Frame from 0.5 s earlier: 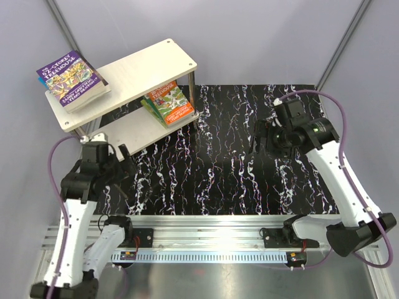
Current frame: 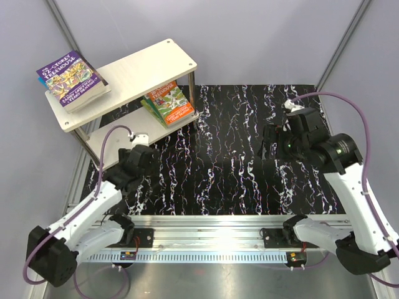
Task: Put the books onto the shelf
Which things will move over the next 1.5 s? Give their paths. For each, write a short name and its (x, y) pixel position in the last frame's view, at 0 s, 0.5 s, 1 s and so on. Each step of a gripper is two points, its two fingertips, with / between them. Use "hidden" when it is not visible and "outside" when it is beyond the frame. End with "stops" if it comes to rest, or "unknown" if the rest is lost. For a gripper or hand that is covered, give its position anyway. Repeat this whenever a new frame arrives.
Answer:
robot's left gripper: (130, 165)/(152, 165) (111, 162)/(133, 158) (119, 150)/(140, 148) (117, 147)/(138, 145)
robot's right gripper: (260, 153)/(284, 155) (262, 159)/(285, 161) (251, 159)/(272, 163) (248, 162)/(267, 165)

